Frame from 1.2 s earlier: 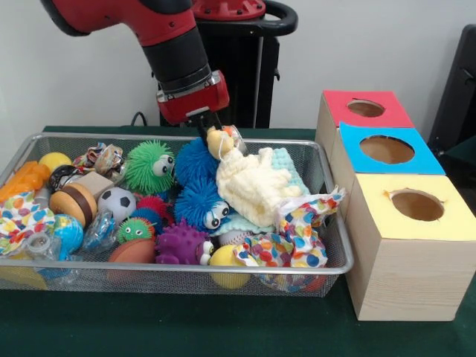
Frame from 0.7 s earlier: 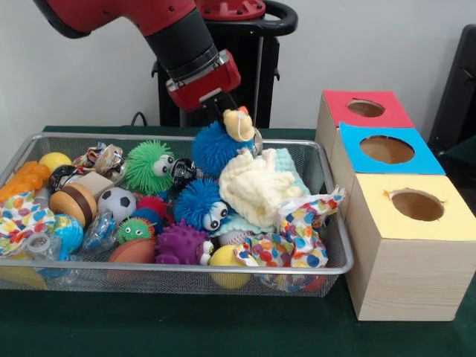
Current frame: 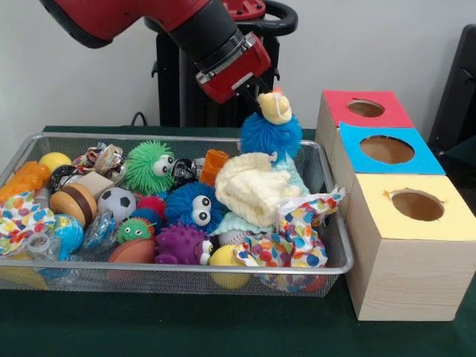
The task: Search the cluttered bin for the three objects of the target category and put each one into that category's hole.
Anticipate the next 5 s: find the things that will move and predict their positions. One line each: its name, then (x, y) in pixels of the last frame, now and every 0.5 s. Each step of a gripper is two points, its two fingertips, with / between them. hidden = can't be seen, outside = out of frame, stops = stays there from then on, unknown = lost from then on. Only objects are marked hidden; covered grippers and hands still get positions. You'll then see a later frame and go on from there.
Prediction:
blue spiky puffer ball: (271, 136) (268, 117) (250, 96) (240, 85) (218, 90) (211, 94) (210, 97) (214, 106) (202, 113) (152, 183) (99, 233)
yellow plush duck: (274, 106) (271, 80) (250, 54) (237, 37) (219, 40) (213, 43) (214, 47) (221, 58) (216, 66) (216, 87) hidden
cream knitted cloth: (254, 188) (249, 184) (247, 182) (246, 182) (246, 182) (246, 182) (246, 182) (246, 182) (246, 182) (244, 183) (242, 182)
gripper: (278, 115)/(276, 117) (271, 90)/(270, 91) (251, 65)/(250, 66) (244, 53)/(242, 55) (221, 61)/(219, 63) (213, 63)/(211, 64) (217, 69)/(215, 70) (222, 80)/(220, 81) (214, 82)/(205, 88) (217, 80)/(191, 94) (214, 85)/(187, 98)

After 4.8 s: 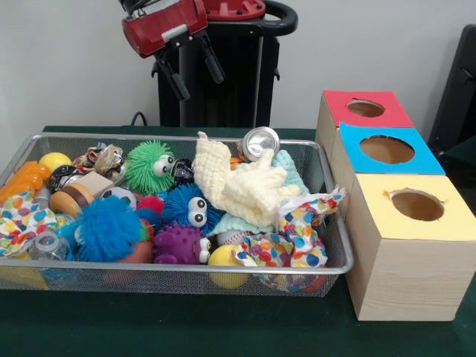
blue spiky puffer ball: (106, 229) (92, 237) stops
gripper: (217, 83)/(190, 97) (213, 100)/(185, 111) (243, 121)/(215, 128) (257, 159)/(227, 167) (243, 164)/(209, 173) (170, 162)/(135, 168) (195, 163)/(161, 171) (198, 163)/(163, 171) (205, 164)/(170, 171) (223, 165)/(189, 173) (221, 165)/(187, 173)

